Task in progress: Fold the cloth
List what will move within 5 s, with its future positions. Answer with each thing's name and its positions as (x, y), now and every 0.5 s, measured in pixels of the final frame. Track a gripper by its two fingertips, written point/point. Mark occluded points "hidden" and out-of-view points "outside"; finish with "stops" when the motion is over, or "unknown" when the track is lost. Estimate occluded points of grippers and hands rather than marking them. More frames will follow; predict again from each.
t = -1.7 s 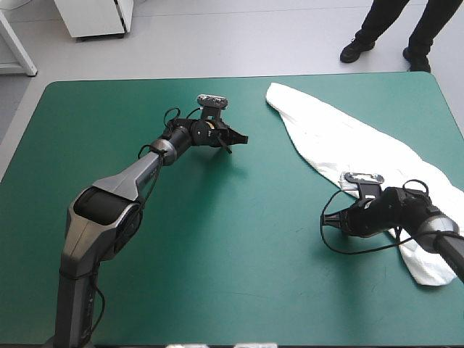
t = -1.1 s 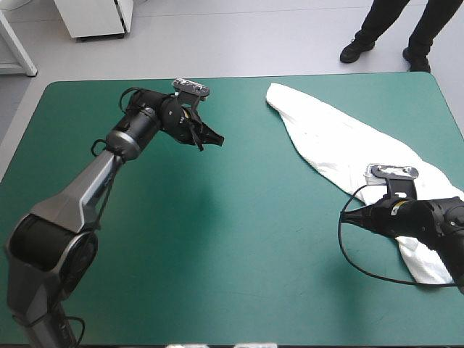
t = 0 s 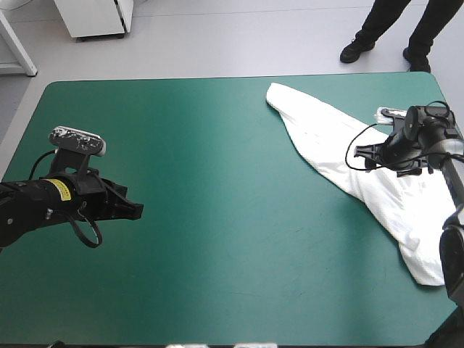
white cloth shirt: (381, 180) (379, 178) (368, 178) (319, 185) (278, 219) (240, 251) stops
left gripper: (107, 185)/(125, 190) (107, 185)/(125, 190) (107, 185)/(125, 190) (107, 185)/(125, 190) (109, 185)/(127, 190) (110, 186)/(128, 191) (111, 186)/(129, 191) (119, 175)/(137, 180) (165, 157)/(183, 163) (179, 170)/(194, 177) (190, 175)/(195, 178)
right gripper: (369, 168)/(400, 174) (368, 169)/(385, 171) (354, 172)/(360, 172) (285, 192)/(290, 190) (242, 239)/(247, 235) (203, 282)/(208, 276) (202, 262)/(221, 246) (309, 243)/(332, 236) (336, 261)/(361, 257) (336, 262)/(362, 259) (336, 270)/(362, 267)

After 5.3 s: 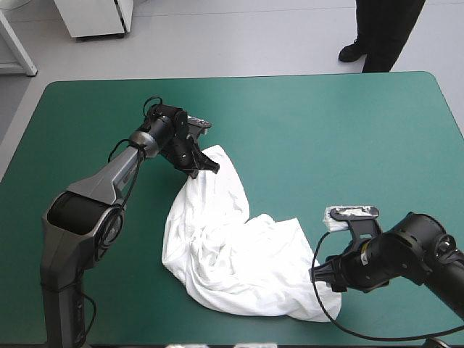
white cloth shirt: (240, 251) (240, 251) (239, 251) (249, 223) (252, 182) (241, 158) (241, 153) (251, 170) (259, 181) stops
left gripper: (191, 175)/(195, 178) (191, 175)/(195, 178) (191, 175)/(195, 178) (175, 149)/(179, 151) (130, 103)/(135, 106) (65, 74)/(70, 77) (62, 76)/(68, 79) (129, 114)/(134, 116) (170, 140)/(178, 142) (154, 138)/(171, 143) (146, 139)/(167, 145)
right gripper: (336, 286)/(362, 285) (326, 304)/(351, 303) (319, 304)/(328, 304) (344, 252)/(350, 252) (365, 163)/(371, 163) (376, 85)/(383, 84) (371, 68)/(378, 66) (350, 115)/(357, 114) (337, 147)/(347, 148) (343, 148)/(363, 149) (350, 151)/(375, 152)

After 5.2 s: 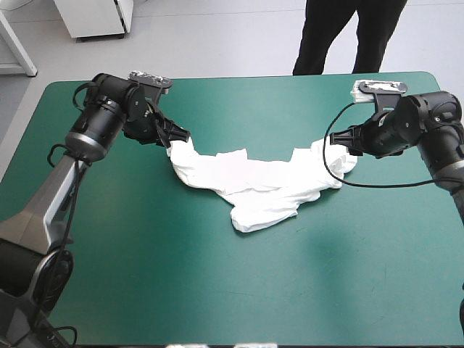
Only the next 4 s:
white cloth shirt: (261, 181) (261, 181) (261, 181) (261, 181) (263, 181) (266, 179) (271, 175) (258, 153) (264, 144)
left gripper: (146, 140)/(167, 146) (156, 156)/(178, 159) (166, 162)/(182, 165) (176, 164)/(181, 165) (176, 164)/(181, 165) (168, 156)/(173, 156) (154, 141)/(160, 142) (105, 95)/(112, 97) (25, 39)/(32, 43)
right gripper: (354, 153)/(378, 154) (354, 153)/(378, 154) (347, 159)/(372, 160) (332, 173)/(356, 174) (330, 183)/(347, 184) (338, 178)/(349, 179) (352, 164)/(358, 165) (403, 126)/(409, 126) (457, 73)/(463, 71)

